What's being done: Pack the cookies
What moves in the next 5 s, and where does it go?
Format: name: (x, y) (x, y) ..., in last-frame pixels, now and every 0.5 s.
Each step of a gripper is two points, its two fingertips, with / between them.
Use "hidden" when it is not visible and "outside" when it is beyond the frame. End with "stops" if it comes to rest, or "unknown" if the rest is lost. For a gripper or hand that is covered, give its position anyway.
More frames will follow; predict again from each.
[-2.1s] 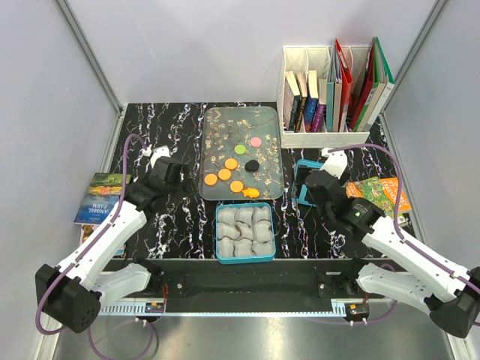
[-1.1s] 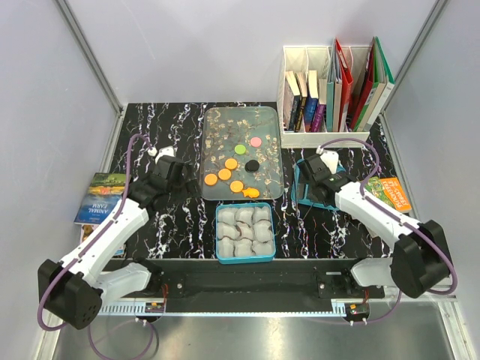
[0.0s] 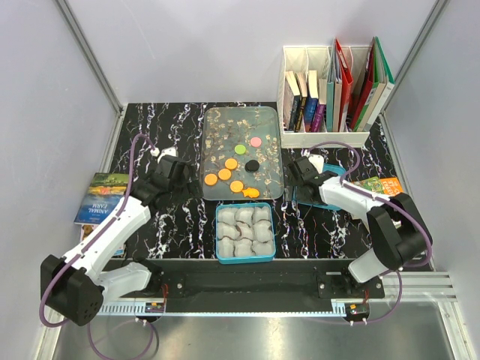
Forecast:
metal tongs with black tips: (304, 193) (304, 193) (304, 191) (305, 186) (298, 179) (280, 173) (264, 170) (262, 175) stops
robot's right gripper: (294, 197)/(317, 200) (292, 197)/(316, 200) (300, 197)/(310, 199) (303, 194)/(311, 195) (293, 184)/(300, 184) (275, 177)/(283, 176) (266, 179)/(277, 177) (265, 184)/(276, 181) (264, 186)/(275, 184) (265, 186)/(273, 184) (268, 181)/(276, 180)

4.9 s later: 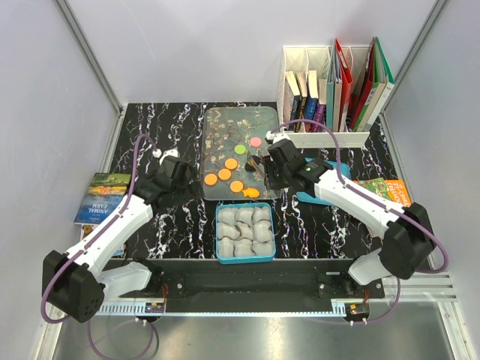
metal tongs with black tips: (263, 175) (262, 182) (267, 216) (262, 236) (262, 228) (260, 226) (259, 227) (259, 223) (259, 209) (264, 190) (265, 177)
black sandwich cookie: (254, 160) (245, 167) (244, 202) (241, 226) (244, 214) (243, 213) (243, 215) stops
robot's right gripper: (267, 183)/(275, 181) (268, 194)/(275, 192) (276, 234)/(283, 231) (268, 246)/(275, 243) (268, 238)/(276, 234) (265, 236)/(273, 232) (266, 238)/(273, 234) (263, 239)/(276, 233) (263, 231)/(276, 225) (268, 198)/(280, 194) (266, 189)/(276, 186)

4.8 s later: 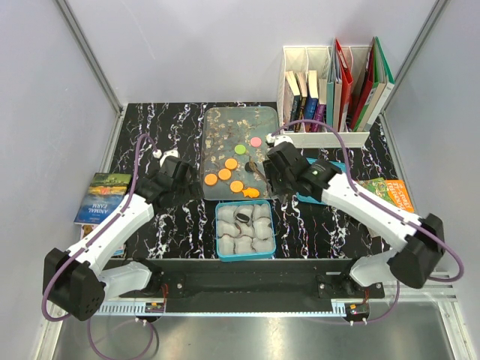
metal tongs with black tips: (267, 178) (262, 176) (259, 176) (260, 177) (262, 178) (262, 177) (266, 173) (254, 196) (251, 214) (251, 224) (249, 228)
black sandwich cookie: (251, 167) (251, 167) (251, 167) (251, 167) (251, 167) (253, 166) (253, 161) (233, 182) (230, 201) (230, 214) (228, 217)
robot's right gripper: (269, 188)/(280, 185) (262, 184)/(272, 181) (262, 183)/(271, 181) (262, 186)/(273, 184) (264, 188)/(273, 186) (266, 188)/(273, 187) (269, 181)/(277, 180) (259, 210)/(266, 206) (262, 231)/(269, 228) (257, 235)/(264, 231) (256, 238)/(262, 234)

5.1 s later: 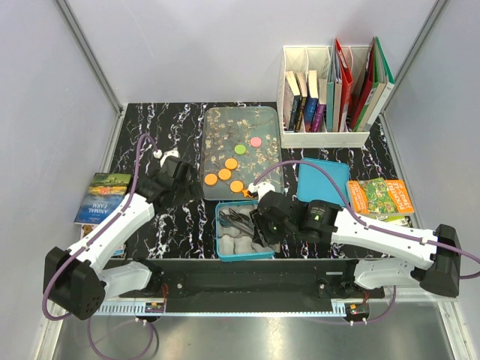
metal tongs with black tips: (248, 229) (249, 235) (250, 234) (249, 204) (263, 168) (260, 150) (253, 149) (250, 151) (252, 160) (250, 164) (250, 165)
black sandwich cookie: (227, 218) (227, 226) (226, 229) stops
robot's right gripper: (255, 239)/(262, 235) (256, 246)/(263, 241) (256, 246)/(266, 239) (254, 221)/(266, 215) (266, 179)/(274, 177) (260, 157)/(267, 156) (252, 159)/(263, 158) (250, 162)/(260, 160) (254, 171)/(263, 170) (252, 175)/(261, 174) (251, 174)/(260, 171)

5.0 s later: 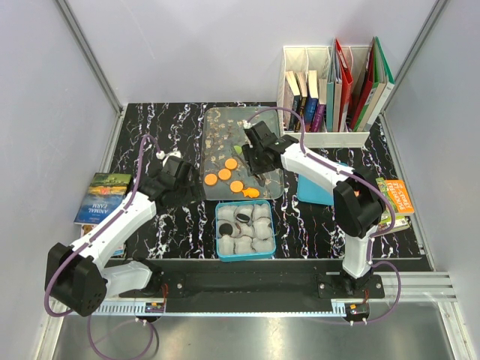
metal tongs with black tips: (250, 165) (248, 167) (249, 166) (250, 165) (256, 162) (266, 185) (270, 220) (268, 234) (267, 234) (270, 233) (272, 233)
green round cookie: (239, 149) (237, 150) (238, 150) (240, 150) (246, 148) (251, 170) (255, 207) (255, 222) (255, 224) (257, 228) (259, 231)
robot's right gripper: (250, 174)/(260, 171) (249, 177)/(259, 174) (247, 175)/(257, 171) (251, 175)/(258, 173) (256, 169)/(263, 167) (273, 194)/(280, 190) (279, 234)/(287, 230) (275, 246)/(282, 241) (279, 246)/(287, 242) (282, 248)/(290, 244) (277, 246)/(290, 240)

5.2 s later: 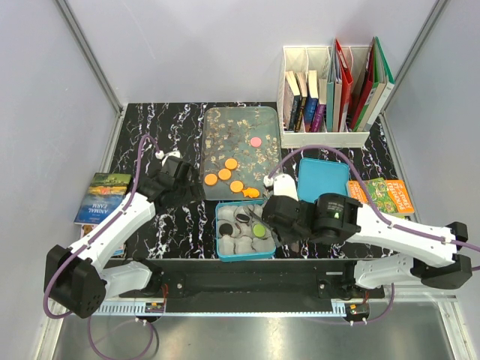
metal tongs with black tips: (271, 227) (267, 179) (265, 147) (263, 138) (263, 148) (265, 151) (263, 151) (265, 152) (258, 152) (257, 153) (257, 156)
robot's right gripper: (274, 235)/(287, 229) (269, 185)/(279, 182) (262, 149)/(271, 147) (263, 146)/(273, 144) (265, 160)/(274, 158) (265, 161)/(274, 160) (263, 161)/(272, 160) (265, 163)/(271, 162) (258, 161)/(269, 159) stops

